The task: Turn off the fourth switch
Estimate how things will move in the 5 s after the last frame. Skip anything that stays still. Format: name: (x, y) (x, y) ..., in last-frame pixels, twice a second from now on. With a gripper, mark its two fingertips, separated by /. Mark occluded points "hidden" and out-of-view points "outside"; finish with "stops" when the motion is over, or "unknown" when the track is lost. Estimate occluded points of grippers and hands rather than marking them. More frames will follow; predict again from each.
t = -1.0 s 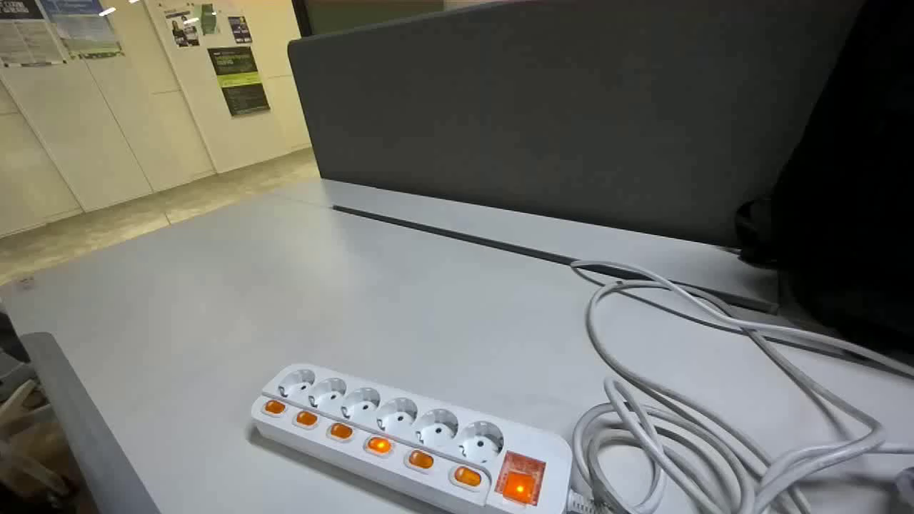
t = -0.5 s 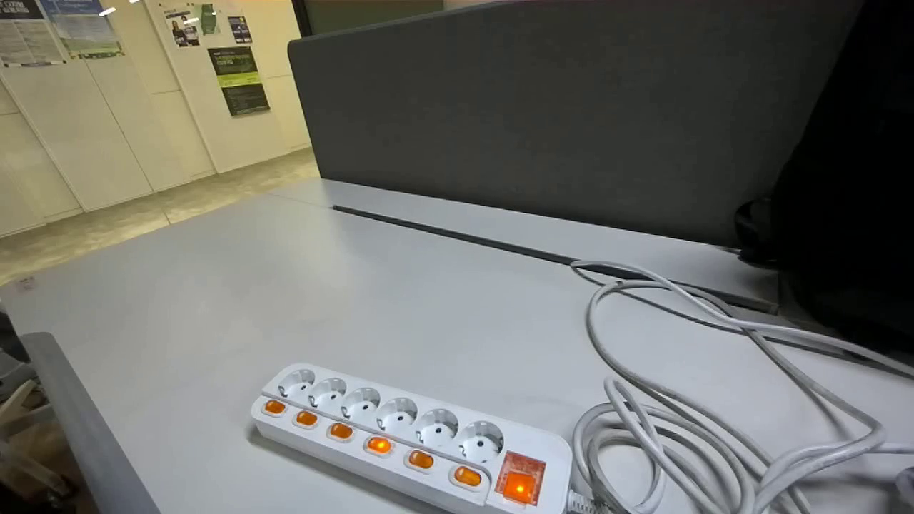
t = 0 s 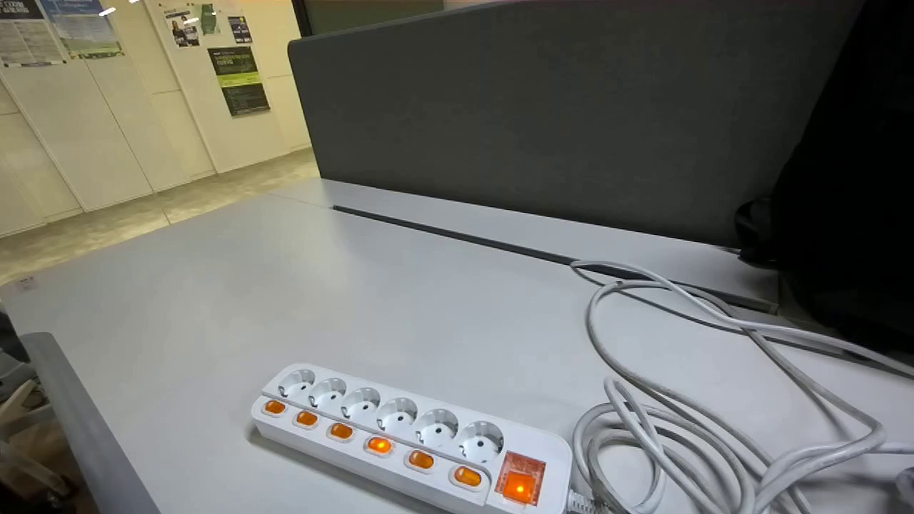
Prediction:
black robot gripper: outside outside (143, 211)/(110, 197) (228, 286)/(186, 261) (314, 360)/(262, 325) (376, 423)/(333, 393) (379, 445)/(361, 430) (368, 444)/(359, 437) (369, 446)/(362, 439) (371, 448)/(364, 442) (374, 451)/(367, 445)

